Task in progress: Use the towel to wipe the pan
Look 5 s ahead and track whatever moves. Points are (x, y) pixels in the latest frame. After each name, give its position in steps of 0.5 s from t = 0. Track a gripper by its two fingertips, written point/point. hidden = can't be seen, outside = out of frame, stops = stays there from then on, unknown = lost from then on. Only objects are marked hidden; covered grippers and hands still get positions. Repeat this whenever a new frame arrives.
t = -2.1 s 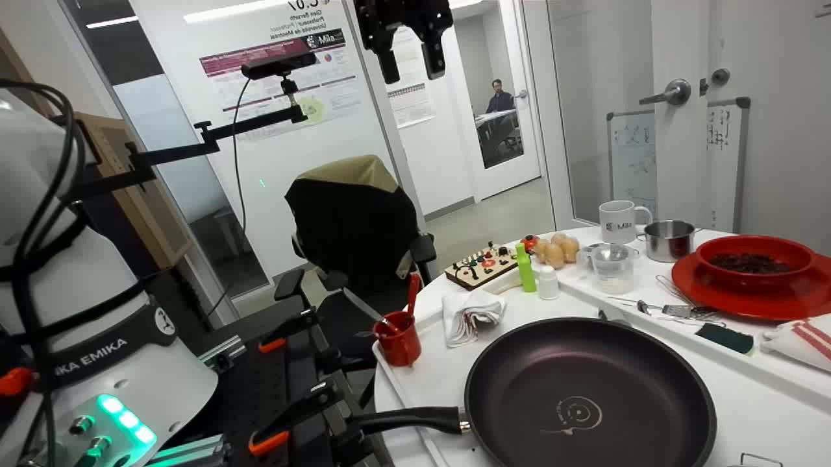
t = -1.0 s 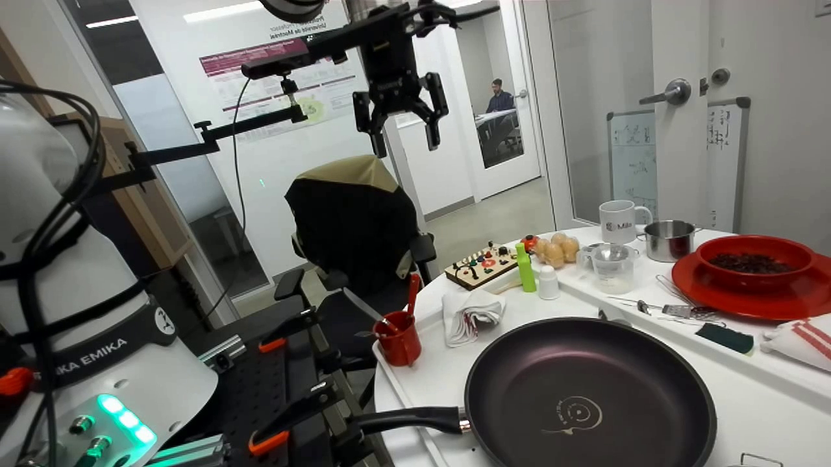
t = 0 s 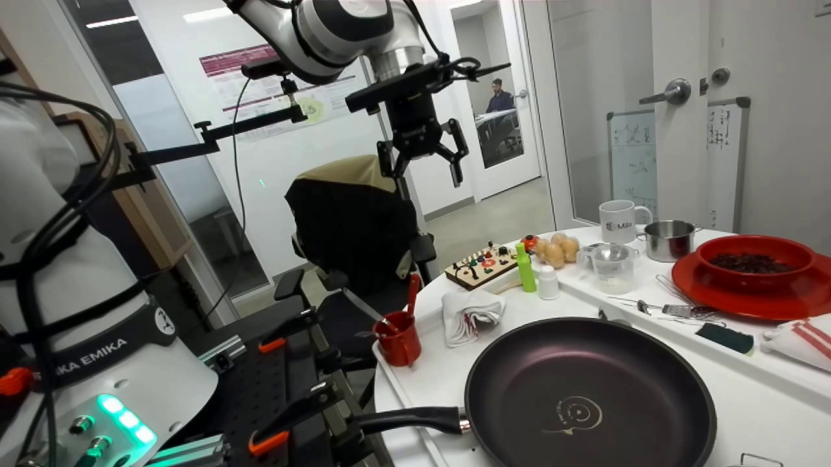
gripper: (459, 187)/(412, 199) (462, 198)/(416, 211) (474, 215)/(431, 230) (481, 246)/(440, 260) (491, 263)/(453, 276) (493, 256)/(455, 271) (486, 273)/(448, 285) (487, 293)/(451, 304) (492, 299)/(462, 310) (487, 305)/(477, 309) (483, 301)/(477, 303)

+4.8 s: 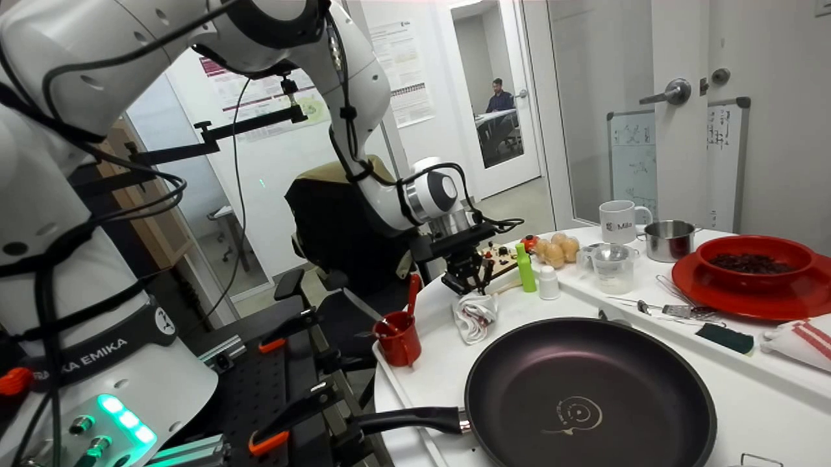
white towel with red stripes: (474, 317) (472, 308) (472, 304) (475, 300) (492, 285) (500, 282) (507, 282) (522, 258) (544, 269) (568, 297) (578, 339)
gripper: (485, 304)/(478, 306) (480, 293)/(474, 295) (479, 291)/(473, 293) (482, 284)/(476, 287) (501, 268)/(495, 270) (522, 274)/(515, 276) (520, 271)/(513, 273) (535, 236)/(528, 238) (561, 252)/(553, 253) (596, 280)/(587, 281) (601, 328)/(593, 326)

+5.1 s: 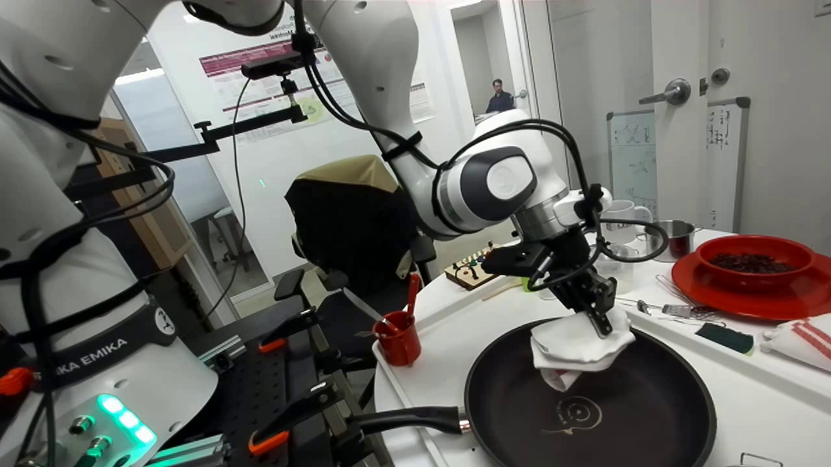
white towel with red stripes: (579, 345) (599, 344) (581, 337) (566, 338) (552, 352) (530, 369) (518, 388) (529, 407) (536, 416) (537, 419) (544, 442)
gripper: (605, 333)/(597, 331) (627, 334)/(619, 332) (601, 320)/(594, 319) (588, 320)/(581, 319) (576, 343)/(568, 342) (545, 352)/(538, 351) (535, 370)/(527, 369) (551, 393)/(543, 391) (571, 400)/(562, 399) (568, 401)/(559, 399) (571, 432)/(561, 430)

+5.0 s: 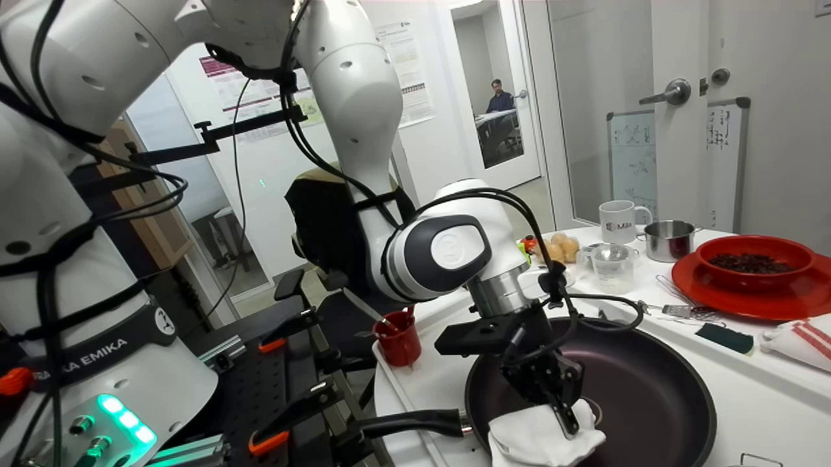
white towel with red stripes: (544, 442) (591, 458) (623, 457) (620, 441) (597, 418) (568, 412) (545, 403) (558, 393) (610, 393) (656, 432) (673, 466)
black frying pan: (583, 402) (583, 402) (587, 405) (590, 406) (590, 406) (590, 406) (590, 406) (590, 406) (590, 406) (591, 407) (608, 418)
gripper: (571, 432)/(561, 430) (624, 466)/(612, 463) (672, 463)/(659, 459) (652, 439)/(641, 436) (622, 404)/(613, 403) (585, 393)/(577, 393) (554, 389)/(546, 391) (559, 371)/(552, 372) (628, 372)/(619, 372) (683, 416)/(671, 415) outside

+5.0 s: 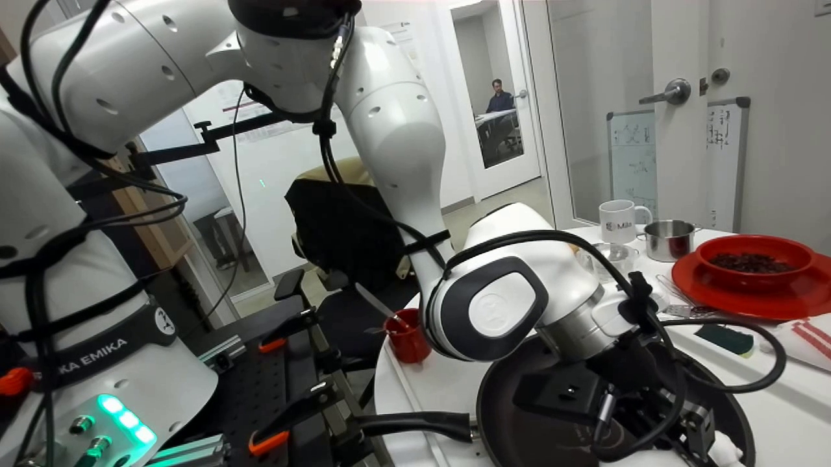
white towel with red stripes: (673, 466) (657, 461) (652, 442) (646, 418) (631, 404) (614, 397) (588, 405) (578, 423) (583, 442) (587, 462) (575, 456)
gripper: outside (686, 466)/(673, 462) (675, 435)/(664, 433) (668, 393)/(658, 392) (648, 386)/(638, 386) (625, 377)/(616, 377) (600, 382)/(591, 383) (572, 400)/(562, 401) (594, 433)/(583, 433) outside outside

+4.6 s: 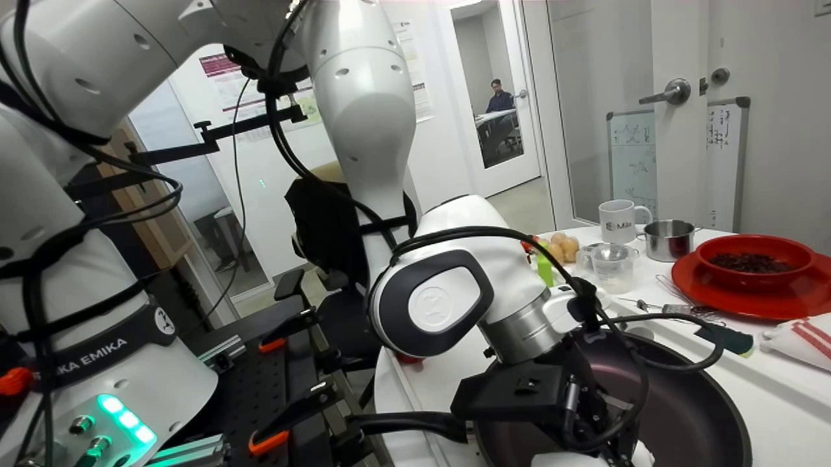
white towel with red stripes: (588, 466) (572, 454) (556, 443) (541, 430) (537, 405) (560, 395) (591, 391) (571, 355) (531, 306) (497, 296) (497, 304)
gripper: outside (615, 466)/(603, 465) (588, 436)/(577, 436) (555, 407)/(546, 409) (544, 379)/(535, 382) (586, 356)/(577, 359) (616, 370)/(607, 373) (601, 318)/(593, 321) (546, 278)/(539, 281) (502, 275)/(496, 279) (520, 296)/(502, 306)

